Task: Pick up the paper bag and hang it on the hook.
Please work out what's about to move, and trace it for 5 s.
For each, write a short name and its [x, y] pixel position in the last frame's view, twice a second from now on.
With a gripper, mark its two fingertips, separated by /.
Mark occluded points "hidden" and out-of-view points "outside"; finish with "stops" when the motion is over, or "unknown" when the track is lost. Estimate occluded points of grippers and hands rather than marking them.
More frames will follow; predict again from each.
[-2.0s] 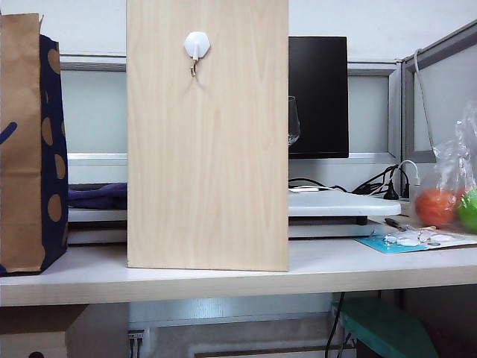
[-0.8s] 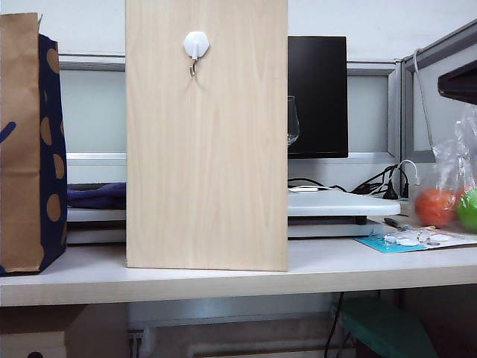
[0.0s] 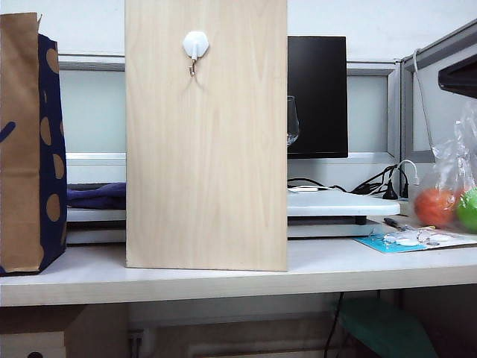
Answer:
brown paper coffee bag: [30, 149] [29, 148] [23, 129] [43, 151] [63, 174] [150, 198] [141, 226] [183, 222] [139, 232] [128, 258] [128, 264]
robot's left gripper: outside outside outside outside outside outside [149, 46]/[152, 44] [171, 32]/[174, 29] [146, 50]/[150, 47] [143, 104]/[146, 103] [142, 110]/[146, 109]
robot's right gripper: [458, 47]/[458, 47] [458, 47]/[458, 47] [458, 29]/[458, 29] [463, 45]/[463, 45] [463, 47]/[463, 47] [465, 50]/[465, 50] stops

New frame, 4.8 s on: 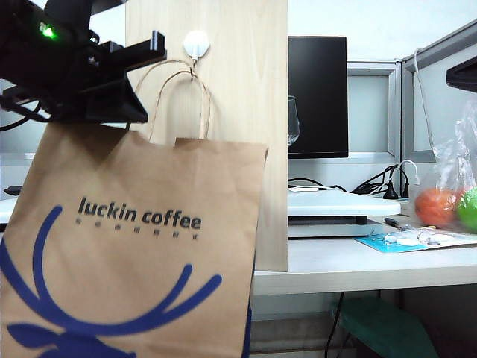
brown paper coffee bag: [130, 267] [124, 260] [133, 259] [142, 265] [157, 268] [187, 266] stops
robot's left gripper: [147, 114]/[150, 113] [130, 110]/[134, 109] [148, 111]/[151, 110] [157, 130]/[160, 129] [150, 144]/[172, 135] [145, 152]/[176, 137] [136, 109]/[166, 90] outside outside outside outside

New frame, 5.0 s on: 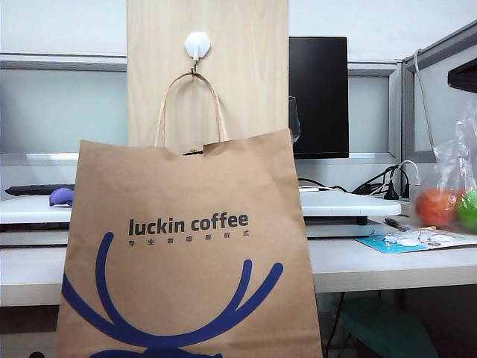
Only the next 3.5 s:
robot's right gripper: [466, 54]/[466, 54] [466, 53]/[466, 53] [466, 54]/[466, 54] [466, 53]/[466, 53] [466, 54]/[466, 54] [466, 54]/[466, 54] [473, 59]/[473, 59] outside

